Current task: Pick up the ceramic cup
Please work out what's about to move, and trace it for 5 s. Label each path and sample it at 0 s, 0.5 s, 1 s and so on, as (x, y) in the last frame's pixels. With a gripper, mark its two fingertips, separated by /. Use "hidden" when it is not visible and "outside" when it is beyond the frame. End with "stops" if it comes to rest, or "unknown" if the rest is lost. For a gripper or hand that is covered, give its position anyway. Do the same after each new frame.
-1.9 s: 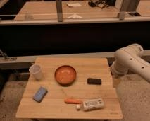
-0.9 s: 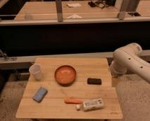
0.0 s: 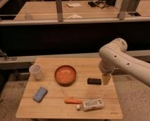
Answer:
robot's right gripper: (104, 83)/(98, 67) (100, 82)/(94, 65) (94, 80)/(87, 64) (87, 77)/(80, 62) (82, 74)/(74, 59) (79, 72)/(70, 58) (75, 71)/(65, 57) (70, 69)/(60, 56) (67, 67)/(56, 55) (64, 67)/(52, 56) (62, 66)/(49, 56)

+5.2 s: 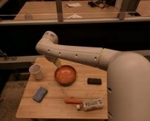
robot's right gripper: (60, 67)/(47, 57) (58, 67)/(45, 58) (56, 67)/(42, 60) (53, 68)/(39, 62) (52, 69)/(38, 63) (51, 70)/(37, 64) (50, 71)/(36, 65) (48, 71)/(37, 67) (47, 71)/(36, 67) (45, 71)/(36, 68) (43, 70)/(38, 68)

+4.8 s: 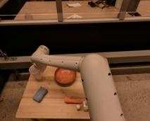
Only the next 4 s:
white ceramic cup: (36, 72) (37, 70) (34, 67) (33, 66) (33, 65) (33, 64) (33, 63) stops
robot's right gripper: (44, 71)/(37, 69) (41, 68)/(39, 67) (40, 66)/(39, 65) (39, 65)/(38, 64) (39, 64)/(38, 63) (39, 63)/(37, 62) stops

